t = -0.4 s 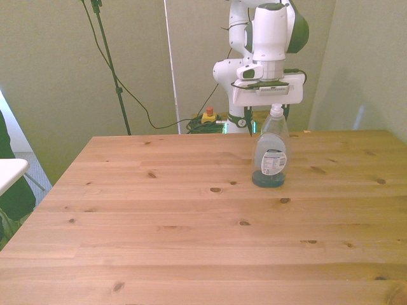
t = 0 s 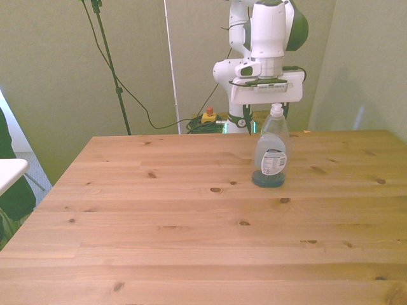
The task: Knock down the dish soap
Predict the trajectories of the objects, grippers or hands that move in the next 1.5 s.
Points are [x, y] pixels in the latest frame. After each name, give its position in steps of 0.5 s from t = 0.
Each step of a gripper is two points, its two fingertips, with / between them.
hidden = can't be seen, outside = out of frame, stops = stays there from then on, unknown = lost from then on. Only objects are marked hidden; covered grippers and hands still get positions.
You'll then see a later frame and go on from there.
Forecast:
robot gripper: [251, 135]/[282, 133] [258, 129]/[281, 128] [262, 133]/[276, 133] [267, 137]/[275, 138]

